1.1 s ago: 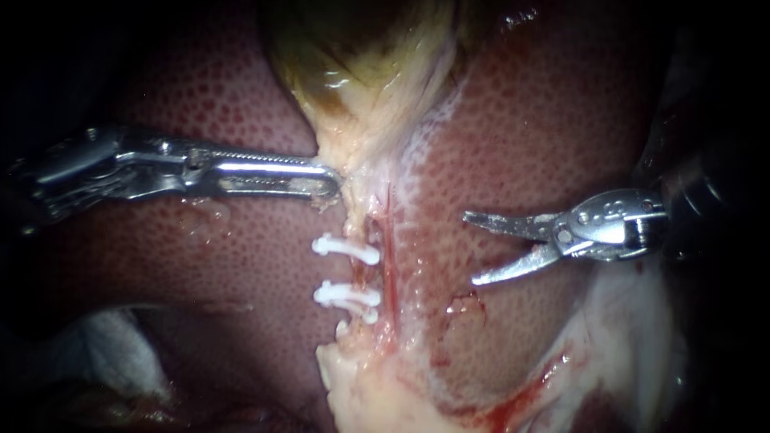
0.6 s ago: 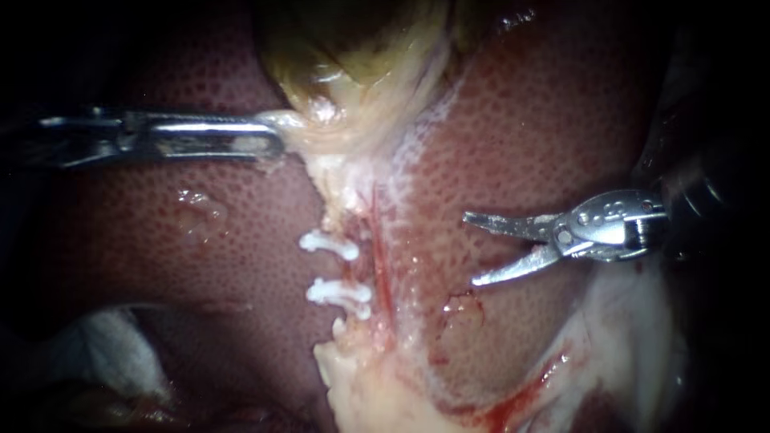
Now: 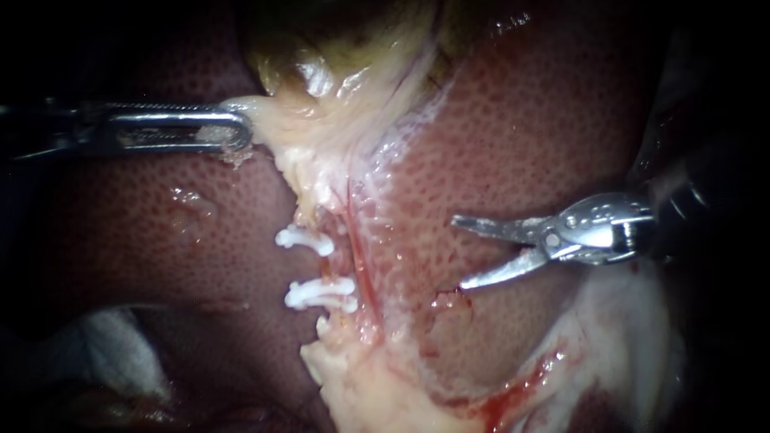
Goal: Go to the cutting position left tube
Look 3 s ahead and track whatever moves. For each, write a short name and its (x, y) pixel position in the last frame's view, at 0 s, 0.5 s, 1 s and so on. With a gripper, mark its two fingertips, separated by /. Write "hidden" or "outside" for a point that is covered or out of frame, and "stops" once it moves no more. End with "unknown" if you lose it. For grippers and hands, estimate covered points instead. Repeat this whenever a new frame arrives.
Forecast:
right gripper: (452, 221)/(461, 286) (371, 242)/(369, 302) (332, 245)/(326, 299) (307, 248)/(298, 299) (302, 251)/(292, 303) (291, 254)/(283, 306) (276, 257)/(272, 308)

